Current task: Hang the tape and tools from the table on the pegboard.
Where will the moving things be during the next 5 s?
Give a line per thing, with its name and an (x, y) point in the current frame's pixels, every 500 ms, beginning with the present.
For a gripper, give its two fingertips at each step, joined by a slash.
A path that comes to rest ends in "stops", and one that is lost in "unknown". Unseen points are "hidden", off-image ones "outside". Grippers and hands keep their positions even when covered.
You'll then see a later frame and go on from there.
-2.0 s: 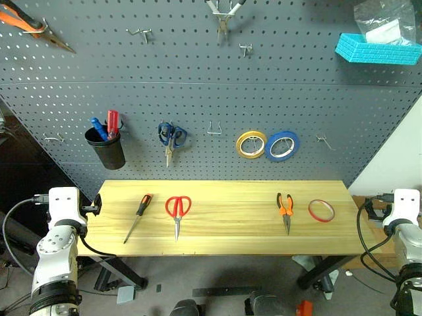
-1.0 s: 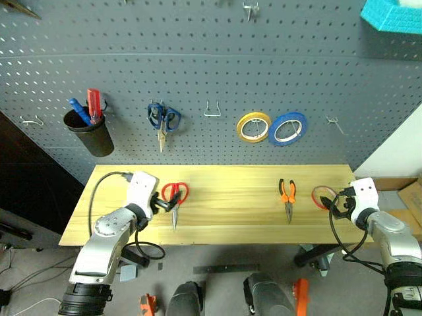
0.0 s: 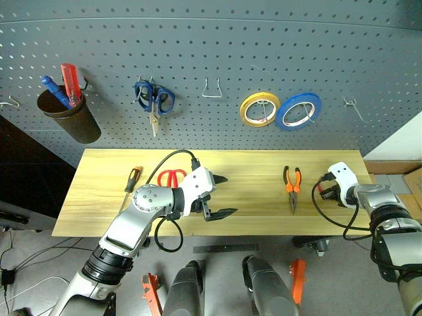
red tape roll: (332, 191) (344, 181) (358, 135) (343, 119) (338, 109) (344, 109) (339, 109) (334, 108) (342, 110) (348, 112) (348, 113)
orange and black pliers: (292, 187) (293, 187) (286, 183) (287, 183) (286, 182) (289, 182) (288, 180) (288, 160) (251, 116) (224, 61) (206, 30)
black and orange screwdriver: (129, 190) (129, 192) (122, 195) (122, 195) (120, 195) (121, 194) (121, 194) hidden hidden hidden (126, 190)
left gripper: (228, 180)/(238, 209) (250, 171)/(259, 204) (260, 155)/(272, 189) (252, 152)/(264, 183) (234, 156)/(244, 185) (222, 163)/(227, 192) (222, 161)/(228, 190) (194, 157)/(208, 180) (178, 147)/(195, 169) (167, 138)/(188, 157) (163, 132)/(186, 150)
right gripper: (320, 194)/(336, 188) (334, 191)/(339, 187) (334, 152)/(343, 150) (315, 156)/(333, 153) (290, 175)/(317, 170) (280, 182)/(305, 178) (284, 178)/(294, 178) (283, 161)/(294, 160) (244, 122)/(257, 119) (217, 73)/(231, 69) (199, 48)/(214, 45)

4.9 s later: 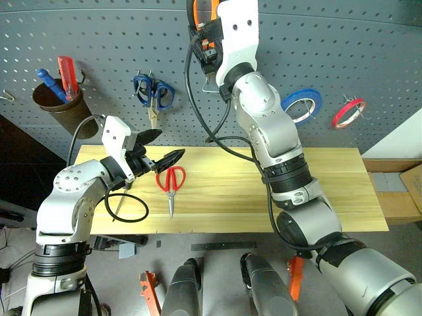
orange and black pliers: (206, 26) (208, 44) (210, 61) (212, 75) stops
red-handled scissors: (171, 186) (171, 186) (171, 186) (171, 186) (171, 184) (172, 181) (169, 174) (154, 123) (155, 115) (154, 108) (154, 103)
left gripper: (162, 131)/(185, 149) (166, 134)/(189, 152) (171, 138)/(193, 156) (172, 156)/(194, 169) (171, 168)/(187, 176) (170, 179)/(180, 182) (165, 183)/(170, 183) (144, 135)/(156, 140) (145, 125)/(157, 132) (139, 150)/(164, 157) (113, 175)/(142, 176)
right gripper: (198, 42)/(213, 39) (201, 72)/(219, 67) (204, 101)/(225, 96) (203, 145)/(228, 136) (206, 156)/(229, 141) (209, 167)/(231, 146) (218, 174)/(238, 146) (230, 157)/(250, 126) (231, 150)/(251, 118) (220, 150)/(241, 117) (192, 176)/(215, 155)

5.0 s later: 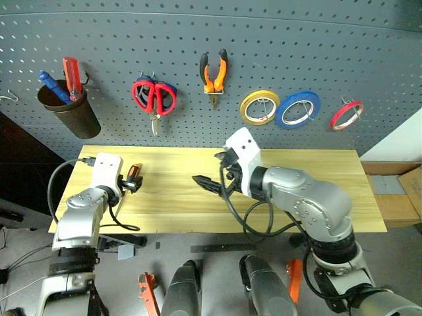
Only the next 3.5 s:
red tape roll: (347, 115) (348, 114) (345, 111) (346, 112) (347, 113) (347, 114) (348, 116) (338, 118)
red-handled scissors: (154, 103) (152, 101) (146, 101) (148, 101) (150, 101) (151, 101) (155, 100) (153, 108)
black and orange screwdriver: (128, 189) (126, 188) (128, 184) (118, 134) (81, 92) (39, 55) (67, 80) (77, 98)
left gripper: (113, 175)/(142, 176) (118, 177)/(140, 180) (124, 176)/(135, 176) (113, 124)/(124, 124) (75, 84)/(88, 84) (31, 50)/(45, 49) (11, 34)/(52, 17) (129, 97)/(172, 98)
right gripper: (192, 176)/(215, 155) (184, 175)/(203, 153) (185, 168)/(205, 145) (190, 152)/(210, 115) (184, 132)/(206, 89) (177, 111)/(201, 66) (181, 107)/(205, 61) (224, 149)/(244, 112)

